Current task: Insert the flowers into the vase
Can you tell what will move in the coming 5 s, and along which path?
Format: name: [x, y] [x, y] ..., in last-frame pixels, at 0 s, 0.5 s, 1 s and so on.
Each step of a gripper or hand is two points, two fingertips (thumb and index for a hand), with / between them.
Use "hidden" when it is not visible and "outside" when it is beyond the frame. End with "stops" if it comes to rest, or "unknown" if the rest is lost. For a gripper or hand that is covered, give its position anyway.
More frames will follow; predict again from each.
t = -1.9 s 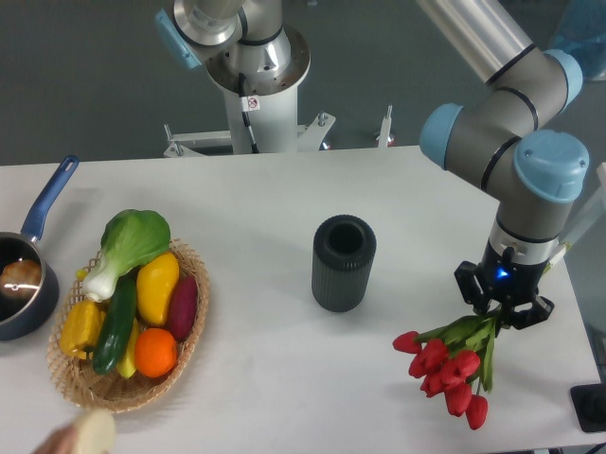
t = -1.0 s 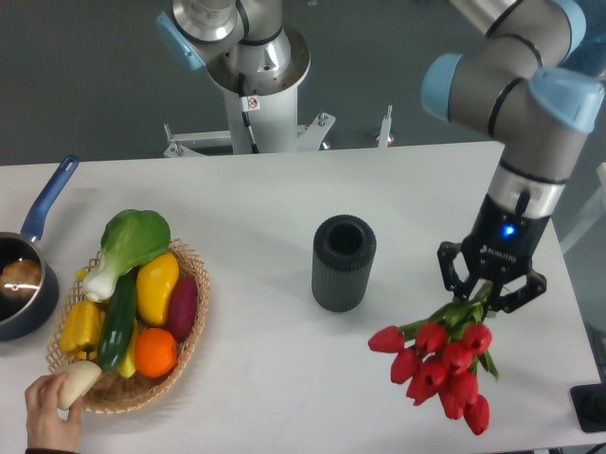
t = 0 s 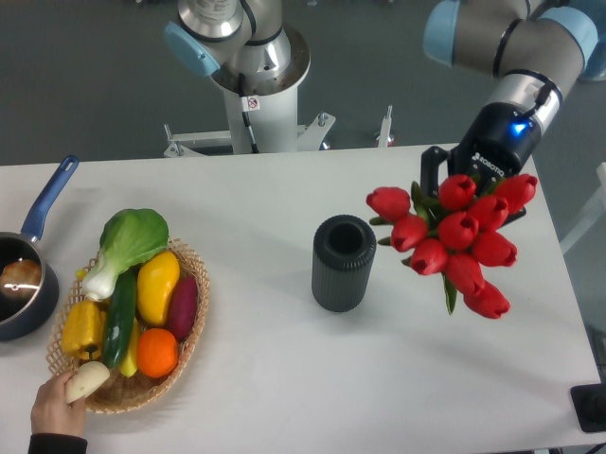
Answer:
red tulip bouquet: [451, 242] [432, 211] [424, 197] [413, 197] [406, 206] [398, 217] [395, 230] [385, 241] [372, 246] [366, 248] [362, 249]
white steamed bun: [85, 382] [55, 371] [39, 375] [63, 384] [69, 387] [76, 384] [87, 379] [79, 377] stops
human hand: [80, 397]/[73, 372] [60, 377]/[30, 366] [46, 388]/[15, 381] [55, 406]/[50, 378] [54, 416]/[47, 378] [88, 399]/[55, 379] [98, 396]/[58, 396] [92, 413]/[68, 404] outside outside outside
gripper: [438, 245]/[438, 245] [413, 221]/[413, 221] [397, 210]/[397, 210] [380, 211]/[380, 211] [384, 222]/[384, 222] [371, 227]/[371, 227] [372, 239]/[372, 239] [366, 244]/[366, 244] [357, 247]/[357, 247] [348, 251]/[348, 251] [349, 254]/[343, 248]

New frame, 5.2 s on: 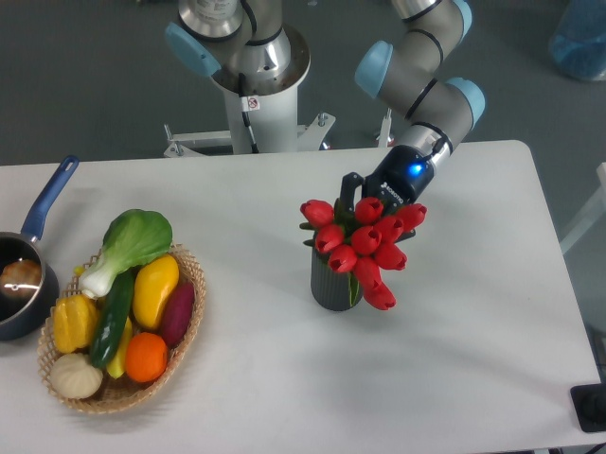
red tulip bouquet: [361, 250] [361, 248] [368, 237] [364, 230] [353, 223] [339, 219] [321, 222] [334, 221] [337, 215] [339, 210] [341, 206]
gripper: [351, 255]/[342, 247] [376, 265]/[333, 227] [379, 264]/[336, 226] [376, 266]/[333, 228] [370, 267]/[326, 230] [356, 246]/[310, 209] [346, 244]/[301, 206] [371, 248]/[326, 212] [376, 244]/[330, 209] [380, 225]/[333, 192] [383, 213]/[336, 183]

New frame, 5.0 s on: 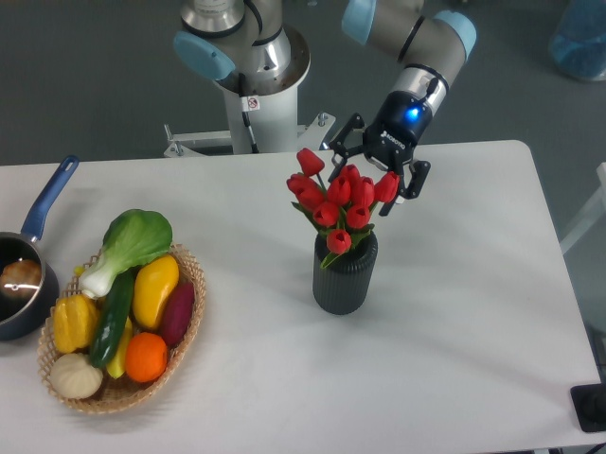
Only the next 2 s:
gripper: [383, 213]/[336, 183] [395, 200]/[349, 173] [454, 206]/[405, 181] [508, 213]/[450, 191] [509, 246]/[450, 225]

